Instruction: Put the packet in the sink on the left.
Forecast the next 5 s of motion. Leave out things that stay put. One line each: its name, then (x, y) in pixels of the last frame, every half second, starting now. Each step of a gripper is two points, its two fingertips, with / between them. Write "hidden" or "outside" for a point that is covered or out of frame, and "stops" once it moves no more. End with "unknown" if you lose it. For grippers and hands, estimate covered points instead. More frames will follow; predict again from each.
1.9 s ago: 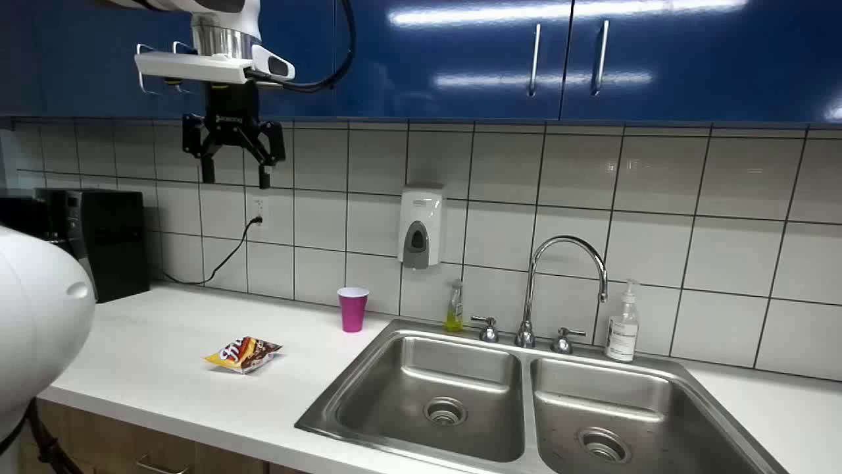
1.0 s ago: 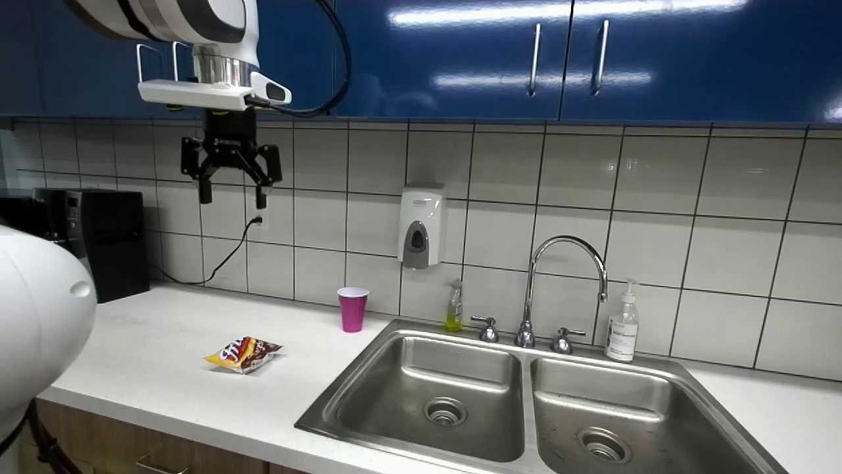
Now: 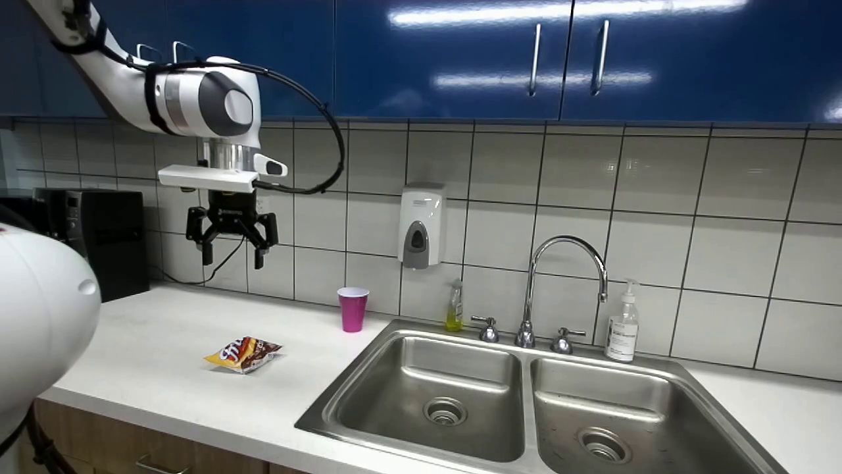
yellow and brown snack packet: (243, 354) (243, 354) (243, 354) (243, 354) (244, 354) (246, 355) (247, 355) (250, 355) (252, 352) (256, 341) (271, 329)
gripper: (258, 267)/(210, 265) (261, 298)/(215, 295) (258, 317)/(213, 316) (257, 319)/(213, 319) (262, 326)/(221, 326) (265, 338)/(226, 337) (268, 344)/(233, 343) (257, 350)/(244, 349) (253, 348)/(253, 348) (257, 339)/(257, 339) (265, 319)/(265, 319)

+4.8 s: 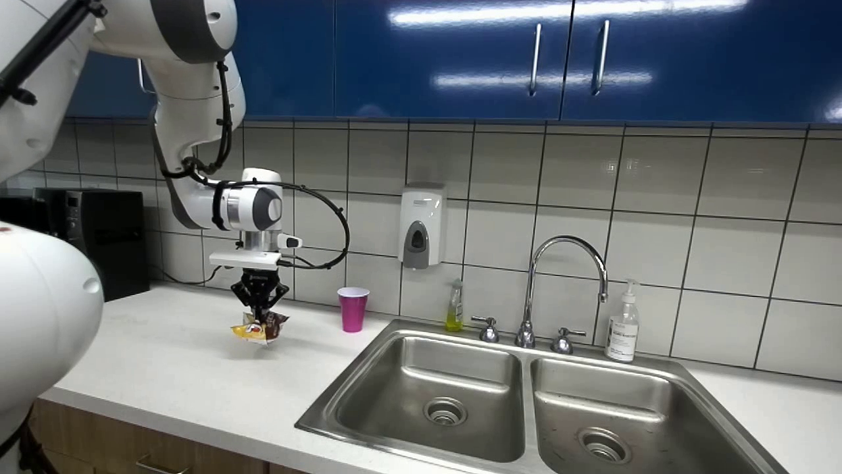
yellow and brown snack packet: (259, 328) (290, 332) (320, 335) (351, 341) (381, 352) (400, 361) (407, 369) (413, 375) (419, 380) stops
gripper: (260, 323)/(260, 323) (280, 324)/(280, 324) (319, 331)/(319, 331) (351, 334)/(350, 334) (381, 345)/(381, 345) (399, 355)/(399, 355) (404, 363)/(404, 363) (411, 370)/(411, 369) (417, 375)/(417, 375) stops

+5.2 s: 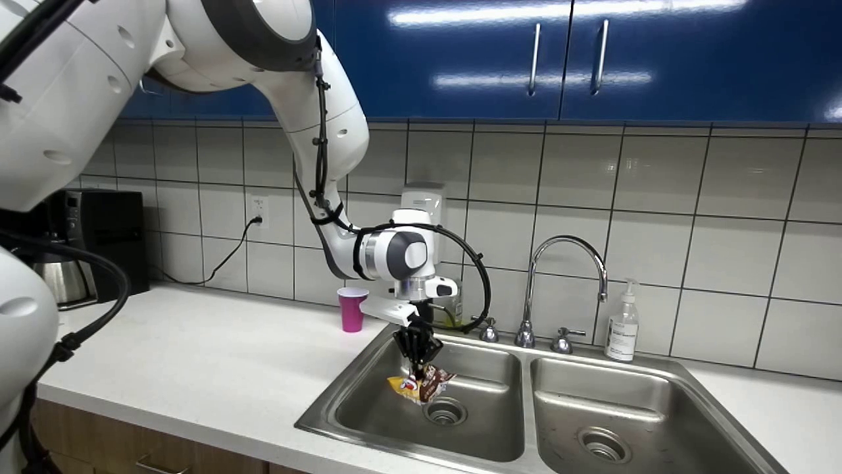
yellow and brown snack packet: (421, 384) (422, 394) (422, 409) (422, 422) (422, 429) stops
gripper: (419, 379)/(419, 379) (420, 388)/(420, 388) (420, 405)/(419, 404) (419, 416)/(419, 416) (419, 426)/(419, 426) (420, 428)/(419, 428) (429, 428)/(411, 419) (435, 415)/(406, 401) (433, 401)/(402, 389) (425, 393)/(388, 385) (404, 394)/(363, 388)

